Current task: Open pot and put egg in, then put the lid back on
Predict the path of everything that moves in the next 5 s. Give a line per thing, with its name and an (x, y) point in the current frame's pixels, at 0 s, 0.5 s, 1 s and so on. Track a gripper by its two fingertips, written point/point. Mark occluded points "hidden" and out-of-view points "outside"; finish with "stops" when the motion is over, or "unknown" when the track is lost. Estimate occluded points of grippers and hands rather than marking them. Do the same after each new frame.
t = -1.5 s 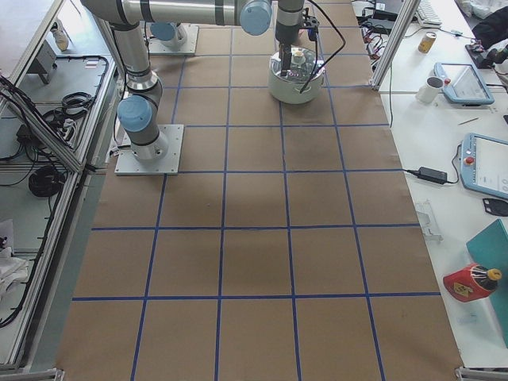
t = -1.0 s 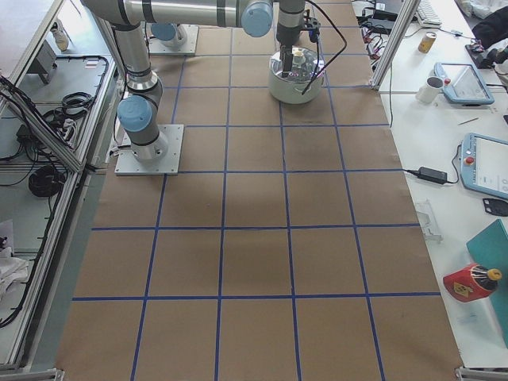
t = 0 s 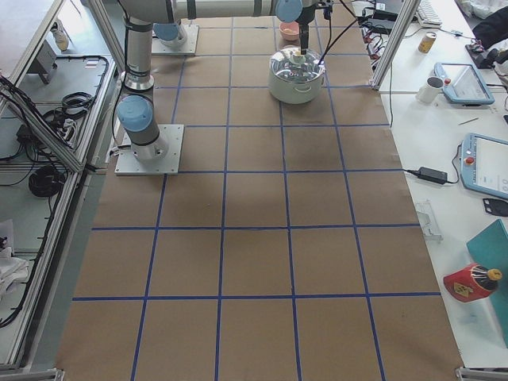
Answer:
glass pot lid: (297, 64) (297, 64) (297, 64) (297, 64) (296, 63) (296, 62) (300, 66) (304, 72) (306, 88) (306, 103) (306, 104)
robot's left gripper: outside/(297, 8) (295, 9)/(297, 19) (294, 13)/(295, 23) (293, 23)/(294, 33) (289, 30)/(289, 39) (288, 33)/(288, 39) (288, 34)/(288, 39) (288, 23)/(288, 28) (286, 21)/(287, 26) (287, 32)/(289, 37) (294, 43)/(295, 47)
robot's right gripper: (303, 40)/(303, 55) (300, 43)/(299, 57) (295, 51)/(295, 64) (297, 50)/(296, 64) (298, 51)/(298, 64) (297, 53)/(296, 61) (300, 46)/(300, 54) (304, 54)/(307, 62) (306, 81)/(310, 90) (304, 92)/(310, 101) (304, 93)/(310, 102)

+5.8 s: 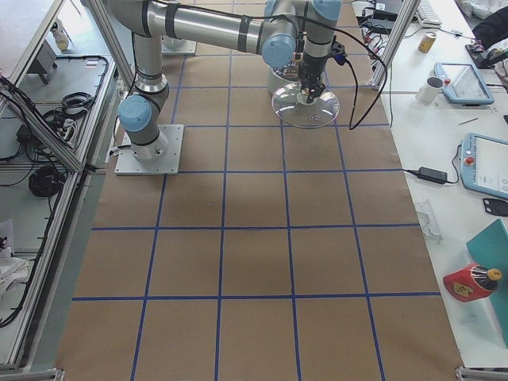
glass pot lid: (306, 106) (306, 106) (306, 107) (306, 107) (306, 106) (306, 105) (306, 105) (306, 105) (306, 104) (304, 94) (301, 74)
brown egg: (298, 57) (297, 62) (295, 67) (293, 70) (293, 73) (292, 75) (292, 76) (292, 76) hidden hidden hidden
robot's left gripper: (297, 57)/(298, 61) (295, 62)/(297, 67) (296, 66)/(298, 71) (296, 71)/(299, 75) (296, 73)/(298, 78) (294, 76)/(296, 80) (294, 76)/(296, 81) (293, 73)/(297, 80) (295, 57)/(300, 65) (292, 28)/(294, 38) outside
robot's right gripper: (304, 94)/(309, 103) (304, 94)/(309, 103) (303, 94)/(309, 103) (303, 97)/(310, 106) (303, 96)/(310, 105) (304, 94)/(309, 103) (304, 94)/(309, 103) (304, 94)/(309, 103) (304, 94)/(309, 103) (303, 84)/(307, 94) (301, 59)/(304, 68)

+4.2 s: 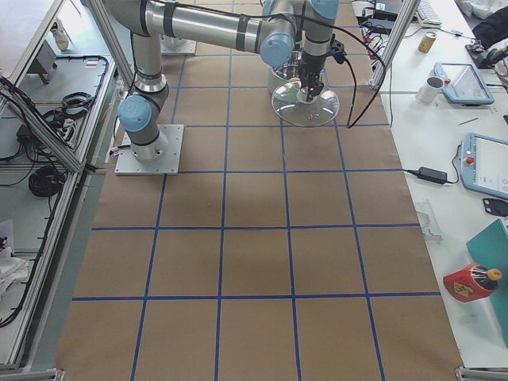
glass pot lid: (306, 104) (302, 84) (299, 64) (297, 58) (295, 56) (294, 59) stops
robot's left gripper: (295, 44)/(298, 53) (286, 6)/(287, 16) outside outside outside outside outside outside outside outside outside
robot's right gripper: (304, 92)/(309, 101) (302, 71)/(306, 80) (299, 51)/(301, 60) (295, 44)/(297, 52) (294, 46)/(295, 54) (293, 51)/(294, 58) (292, 53)/(294, 61) (293, 54)/(294, 61) (293, 54)/(295, 61) stops

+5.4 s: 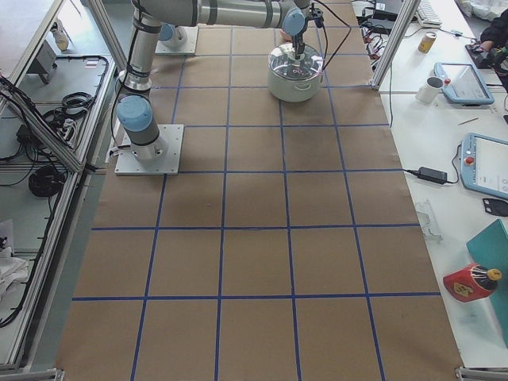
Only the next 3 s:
robot's right gripper: (295, 52)/(298, 59) (296, 52)/(298, 59) (297, 53)/(300, 60) (297, 44)/(301, 58) (300, 46)/(304, 60) (307, 51)/(310, 67) (307, 63)/(310, 78)

